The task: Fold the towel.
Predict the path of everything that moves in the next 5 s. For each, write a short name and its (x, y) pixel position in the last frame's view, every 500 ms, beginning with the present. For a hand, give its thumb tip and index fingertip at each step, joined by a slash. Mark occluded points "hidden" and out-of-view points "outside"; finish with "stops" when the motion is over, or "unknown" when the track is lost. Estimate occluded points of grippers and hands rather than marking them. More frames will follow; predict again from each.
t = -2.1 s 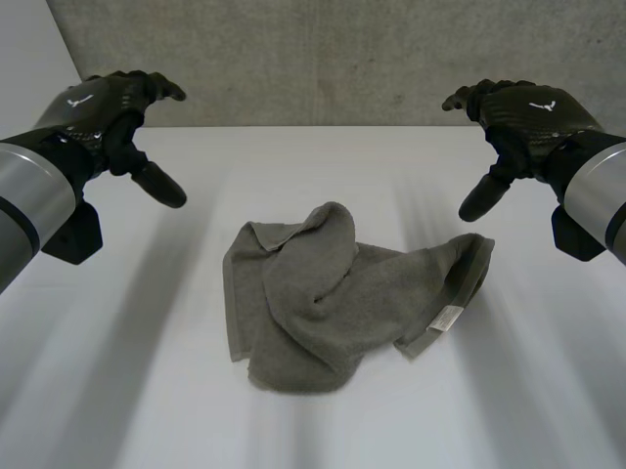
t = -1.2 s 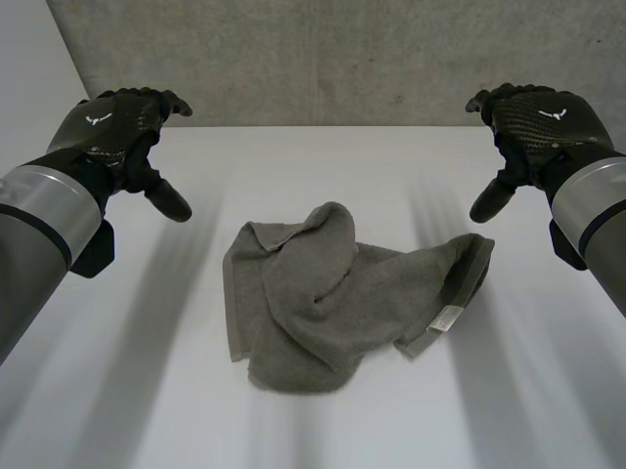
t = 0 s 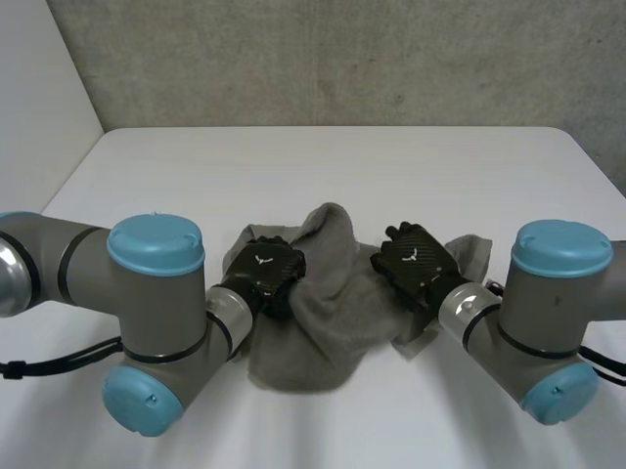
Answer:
gray towel: (337, 293) (333, 264) (328, 266) (328, 264) (327, 254) (326, 246) (333, 220) (352, 168) (328, 257) (338, 101) (331, 253)
left robot hand: (286, 311)/(300, 271) (274, 255)/(289, 200) (258, 274)/(273, 199) (276, 337)/(298, 265) (279, 335)/(296, 282) (267, 301)/(281, 262) (249, 226)/(265, 193) (221, 90)/(246, 53) (217, 217)/(231, 195) outside (256, 308)/(280, 279)
right robot hand: (415, 318)/(375, 266) (421, 230)/(398, 201) (448, 234)/(420, 150) (423, 333)/(394, 278) (404, 303)/(376, 250) (398, 275)/(374, 231) (423, 200)/(401, 162) (494, 54)/(471, 21) (440, 168)/(424, 147) outside (460, 221)/(442, 188)

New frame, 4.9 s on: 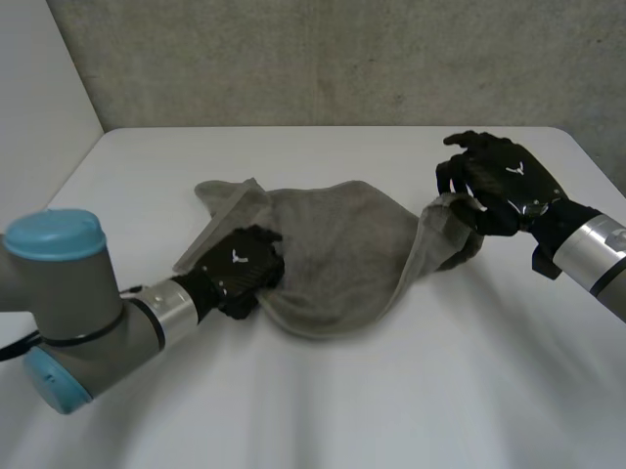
gray towel: (331, 249) (331, 268) (331, 268) (331, 268) (332, 257) (342, 248) (343, 248) (341, 251) (340, 254) (340, 250) (337, 249)
left robot hand: (256, 303)/(278, 279) (256, 327)/(291, 278) (252, 323)/(286, 273) (249, 322)/(280, 271) (252, 324)/(281, 273) (243, 299)/(261, 264) (244, 287)/(259, 254) (246, 301)/(262, 266) (248, 320)/(266, 283) (251, 306)/(265, 277) (215, 244)/(228, 217)
right robot hand: (456, 208)/(443, 191) (475, 271)/(436, 179) (435, 335)/(369, 263) (411, 320)/(376, 279) (488, 274)/(461, 235) (528, 262)/(508, 228) (531, 262)/(512, 229) (528, 264)/(509, 232) (526, 266)/(507, 235) (526, 264)/(506, 235) (502, 268)/(481, 249)

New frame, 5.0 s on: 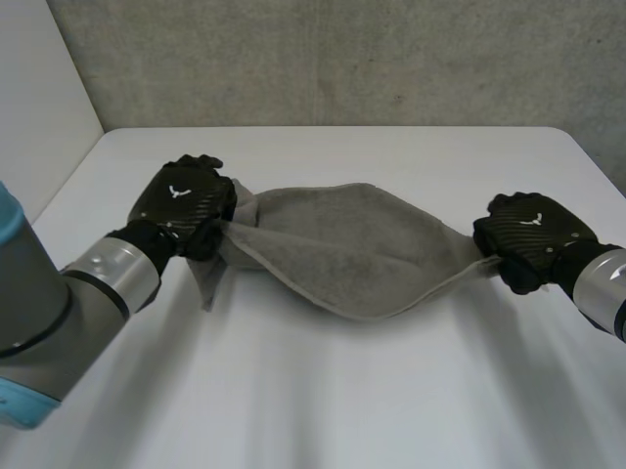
gray towel: (337, 249) (313, 78) (315, 217) (315, 236) (325, 233) (335, 232) (338, 232) (340, 178) (333, 139) (331, 211) (332, 229)
left robot hand: (215, 244)/(228, 217) (156, 24)/(171, 0) (214, 240)/(232, 217) (205, 269)/(223, 242) (216, 260)/(227, 233) (228, 257)/(238, 234) (205, 241)/(217, 218) (144, 141)/(164, 115) (144, 123)/(161, 94) (176, 253)/(193, 226) (190, 280)/(203, 255)
right robot hand: (502, 268)/(481, 249) outside (462, 252)/(435, 222) (469, 246)/(450, 224) (503, 235)/(489, 218) (529, 221)/(518, 207) (528, 220)/(516, 205) (523, 210)/(509, 195) outside (514, 225)/(497, 199) (525, 240)/(510, 221)

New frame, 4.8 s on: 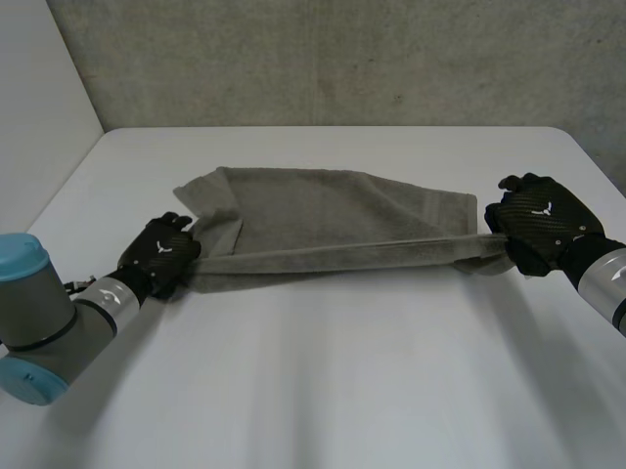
gray towel: (328, 227) (337, 233) (344, 228) (345, 236) (339, 254) (333, 240) (331, 202) (328, 164) (337, 184) (342, 234) (342, 237)
left robot hand: (183, 280)/(196, 256) (201, 279)/(215, 253) (188, 272)/(199, 251) (177, 283)/(188, 265) (176, 285)/(191, 266) (178, 235)/(195, 214) (167, 186)/(185, 162) (156, 137)/(174, 109) (152, 197)/(180, 161) (162, 278)/(182, 252) (168, 303)/(194, 271)
right robot hand: (509, 246)/(492, 227) (550, 230)/(537, 212) (561, 227)/(549, 210) (559, 237)/(548, 221) (527, 243)/(514, 228) (505, 200)/(489, 181) (519, 139)/(502, 111) (533, 78)/(515, 41) (546, 164)/(532, 139) (546, 210)/(533, 190) (561, 214)/(551, 194)

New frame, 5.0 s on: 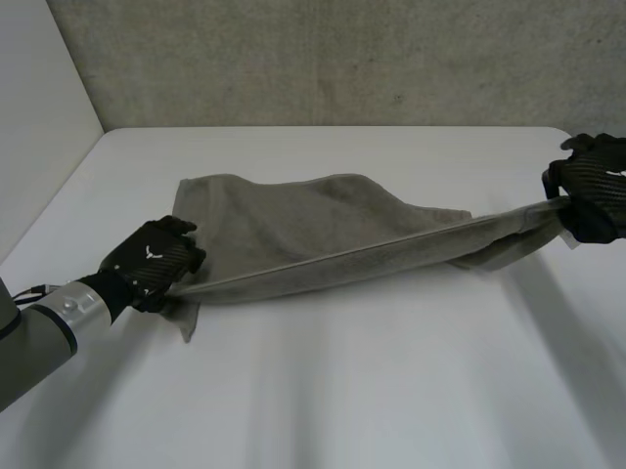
gray towel: (342, 237) (347, 238) (342, 248) (337, 257) (333, 266) (321, 276) (309, 286) (313, 284) (317, 272) (315, 277) (313, 278)
left robot hand: (168, 303)/(194, 271) (158, 295)/(182, 264) (150, 270)/(170, 244) (141, 245)/(157, 225) (132, 220)/(145, 205) (127, 226)/(139, 213) (121, 233)/(134, 221) (144, 258)/(160, 243) (145, 237)/(160, 217) (155, 246)/(176, 212) (158, 234)/(187, 160)
right robot hand: (561, 214)/(551, 194) (590, 212)/(580, 191) (567, 208)/(554, 186) (544, 204)/(527, 180) (521, 200)/(501, 174) (519, 220)/(499, 195) (517, 239)/(497, 217) (499, 239)/(475, 211) (497, 233)/(477, 199) (493, 244)/(467, 205) (525, 237)/(494, 149)

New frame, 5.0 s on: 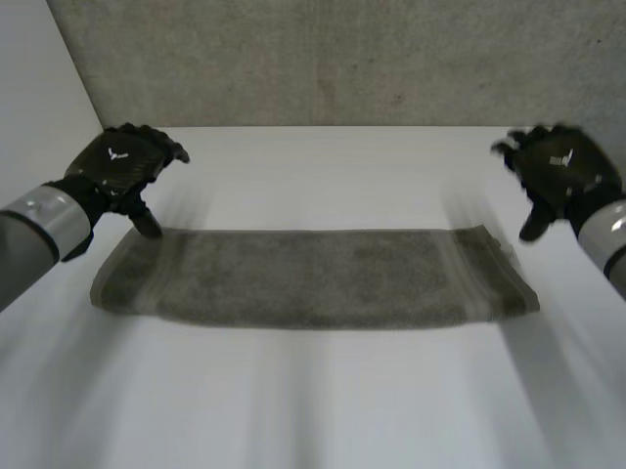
gray towel: (313, 278) (313, 278) (391, 278) (374, 287) (356, 295) (359, 296) (319, 296) (307, 297) stops
left robot hand: (158, 234)/(187, 160) (178, 275)/(203, 193) (174, 276)/(198, 192) (206, 279)/(237, 196) (239, 283)/(276, 200) (265, 303)/(302, 224) (243, 282)/(279, 201) (210, 253)/(233, 170) (182, 233)/(202, 149) (263, 269)/(279, 214) (270, 304)/(280, 270)
right robot hand: (525, 237)/(494, 149) (515, 321)/(484, 268) (608, 250)/(604, 207) (534, 265)/(511, 199) (459, 280)/(418, 191) (472, 337)/(444, 286) (326, 338)/(285, 293) (281, 340)/(235, 291) (284, 330)/(222, 254) (388, 321)/(366, 233) (347, 330)/(329, 250)

